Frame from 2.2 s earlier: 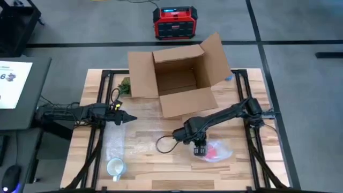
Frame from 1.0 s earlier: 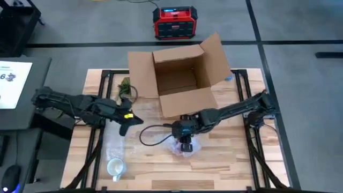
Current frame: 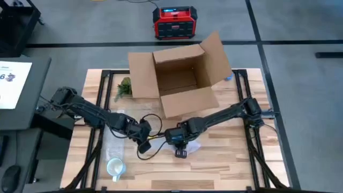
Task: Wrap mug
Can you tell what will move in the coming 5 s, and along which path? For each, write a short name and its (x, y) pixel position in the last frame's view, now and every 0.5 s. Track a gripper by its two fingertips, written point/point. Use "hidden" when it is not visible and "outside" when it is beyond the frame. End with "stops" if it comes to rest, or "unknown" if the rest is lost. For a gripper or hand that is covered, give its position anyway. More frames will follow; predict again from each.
left gripper: (151, 140)/(150, 135) (149, 147)/(148, 142) (151, 151)/(149, 145) (157, 148)/(155, 144) (163, 145)/(161, 142) (164, 146)/(161, 141) (157, 148)/(154, 140) (158, 149)/(155, 140) (160, 150)/(156, 141) (167, 145)/(162, 131) (172, 143)/(167, 128)
right gripper: (177, 144)/(176, 140) (178, 142)/(177, 139) (178, 142)/(177, 139) (178, 144)/(177, 141) (178, 145)/(177, 142) (183, 144)/(182, 140) (184, 142)/(183, 139) (188, 141)/(186, 135) (200, 140)/(195, 120) (193, 140)/(192, 129) (185, 142)/(185, 131)

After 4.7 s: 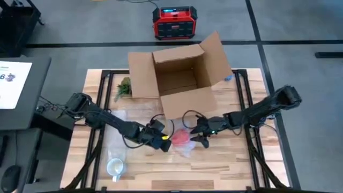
red mug: (180, 138) (178, 138) (181, 138) (189, 138) (198, 139) (203, 139) (202, 140) (201, 140) (202, 139) stops
crumpled bubble wrap: (181, 137) (178, 137) (181, 137) (189, 136) (196, 136) (200, 136) stops
left gripper: (170, 143)/(165, 127) (173, 143)/(169, 128) (174, 143)/(170, 130) (171, 144)/(169, 133) stops
right gripper: (190, 139)/(190, 132) (182, 144)/(182, 131) (183, 145)/(183, 130) (191, 144)/(191, 131) (201, 146)/(199, 133) (204, 146)/(202, 134) (203, 144)/(201, 132) (198, 143)/(197, 131) (198, 142)/(197, 132) (198, 139)/(198, 133) (200, 138)/(200, 134)

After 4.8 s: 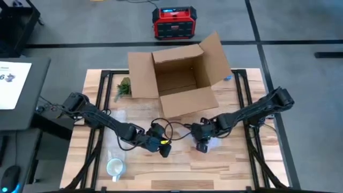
red mug: (203, 138) (203, 139) (203, 143) (203, 155) (203, 155) (203, 156) (206, 157) (216, 153) (217, 130) (218, 106) (216, 91)
crumpled bubble wrap: (201, 137) (201, 138) (200, 142) (202, 154) (202, 154) (202, 154) (204, 155) (212, 151) (214, 126) (217, 101) (215, 85)
cardboard box: (180, 77) (180, 77) (180, 77) (180, 77) (180, 77) (180, 77) (180, 77) (180, 77) (180, 80) (180, 83) (181, 88)
left gripper: (170, 145)/(168, 135) (170, 145)/(168, 135) (170, 145)/(168, 135) (170, 145)/(168, 135) (168, 150)/(166, 140) (167, 153)/(164, 143) (169, 156)/(167, 146) (183, 149)/(181, 146) (182, 135)/(181, 133) (182, 122)/(181, 119) (181, 115)/(180, 111)
right gripper: (198, 139)/(198, 135) (202, 136)/(202, 132) (200, 135)/(200, 131) (204, 143)/(204, 139) (211, 141)/(208, 132) (207, 148)/(203, 140) (206, 154)/(200, 147) (214, 156)/(208, 145) (216, 134)/(214, 120) (218, 113)/(220, 96) (217, 99)/(221, 81)

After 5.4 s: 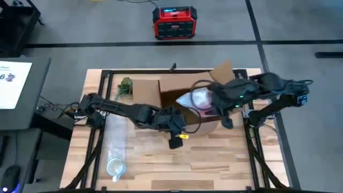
red mug: (206, 106) (197, 88) (194, 95) (189, 110) (190, 115) (191, 113) (192, 111) (192, 111) (194, 112) stops
crumpled bubble wrap: (199, 101) (192, 84) (188, 91) (183, 109) (185, 114) (186, 112) (188, 110) (188, 110) (189, 112) stops
cardboard box: (186, 103) (189, 109) (190, 112) (191, 115) (191, 113) (191, 111) stops
left gripper: (179, 129)/(178, 126) (176, 136)/(176, 133) (176, 138)/(176, 135) (176, 142)/(176, 138) (177, 140)/(176, 137) (177, 139)/(177, 136) (178, 138)/(177, 135) (178, 138)/(177, 135) (177, 140)/(176, 137) stops
right gripper: (205, 114)/(204, 97) (195, 96)/(197, 80) (193, 103)/(195, 87) (189, 116)/(189, 103) (189, 121)/(188, 108) (190, 119)/(189, 106) (191, 118)/(190, 104) (191, 119)/(190, 103) (191, 108)/(192, 93) (195, 97)/(197, 84) (200, 88)/(203, 75)

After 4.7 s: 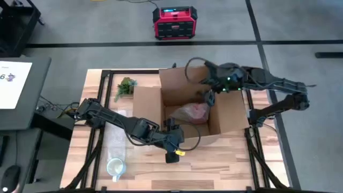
red mug: (196, 113) (196, 112) (192, 99) (191, 89) (190, 85) stops
crumpled bubble wrap: (191, 113) (191, 112) (189, 97) (188, 87) (187, 83) stops
cardboard box: (190, 109) (189, 108) (188, 91) (188, 81) stops
flat bubble wrap sheet: (134, 132) (134, 132) (134, 132) (134, 132) (134, 132) (134, 132) (134, 132) (134, 132) (136, 133) (140, 134) (145, 136)
left gripper: (176, 140)/(176, 137) (175, 139)/(175, 136) (179, 120)/(179, 117) (182, 107)/(182, 104) (184, 102)/(183, 95) (178, 112)/(174, 99) (158, 138)/(154, 126) (145, 151)/(142, 142) (144, 150)/(142, 145) (148, 153)/(146, 149) (151, 156)/(150, 154)
right gripper: (198, 94)/(199, 81) (201, 85)/(205, 71) (208, 79)/(212, 68) (213, 84)/(217, 74) (213, 94)/(218, 82) (206, 108)/(209, 95) (195, 139)/(194, 123) (188, 160)/(185, 145) (186, 165)/(185, 151) (184, 166)/(185, 152) (181, 168)/(185, 153)

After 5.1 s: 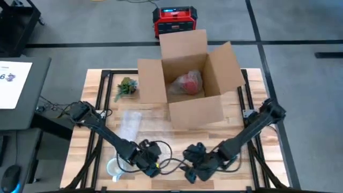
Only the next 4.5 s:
flat bubble wrap sheet: (146, 137) (155, 141) (166, 148) (166, 149) (173, 153) (174, 154) (175, 151) (173, 146) (170, 143) (168, 143)
left gripper: (152, 157)/(151, 154) (161, 160)/(160, 158) (162, 168)/(161, 166) (154, 161)/(150, 155) (150, 158)/(146, 150) (160, 163)/(159, 155) (151, 144)/(149, 141) (147, 138)/(145, 136) (130, 155)/(127, 148) (114, 175)/(111, 162)
right gripper: (181, 168)/(185, 153) (186, 176)/(190, 162) (188, 168)/(190, 160) (192, 162)/(193, 158) (202, 167)/(203, 165) (192, 166)/(193, 164) (194, 170)/(195, 168) (201, 165)/(202, 163) (200, 163)/(201, 161) (197, 163)/(198, 161)

